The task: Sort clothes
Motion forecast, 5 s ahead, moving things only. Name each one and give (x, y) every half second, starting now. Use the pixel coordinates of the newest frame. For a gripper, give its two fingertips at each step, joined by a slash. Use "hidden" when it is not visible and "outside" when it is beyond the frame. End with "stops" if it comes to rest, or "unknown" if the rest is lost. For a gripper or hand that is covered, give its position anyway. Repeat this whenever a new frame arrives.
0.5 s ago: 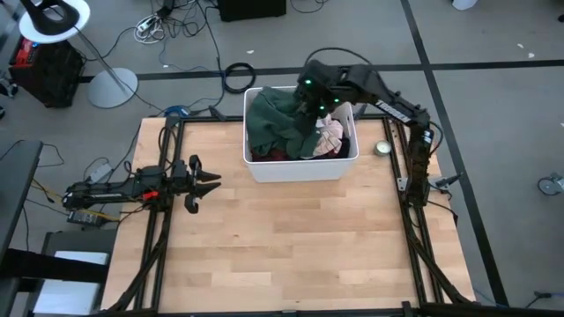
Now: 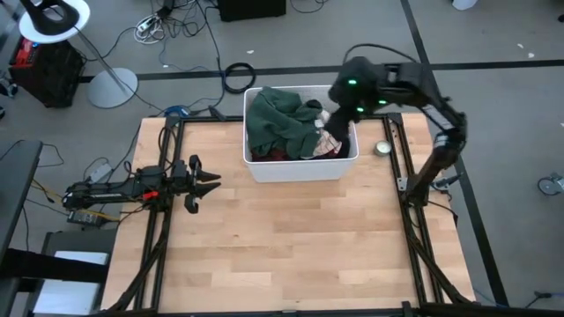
robot's right gripper: (322, 128)/(331, 118) (350, 149)/(353, 135) (342, 194)/(344, 179) (338, 206)/(337, 194) (345, 199)/(343, 186) (345, 189)/(346, 177) (345, 175)/(349, 164) stops

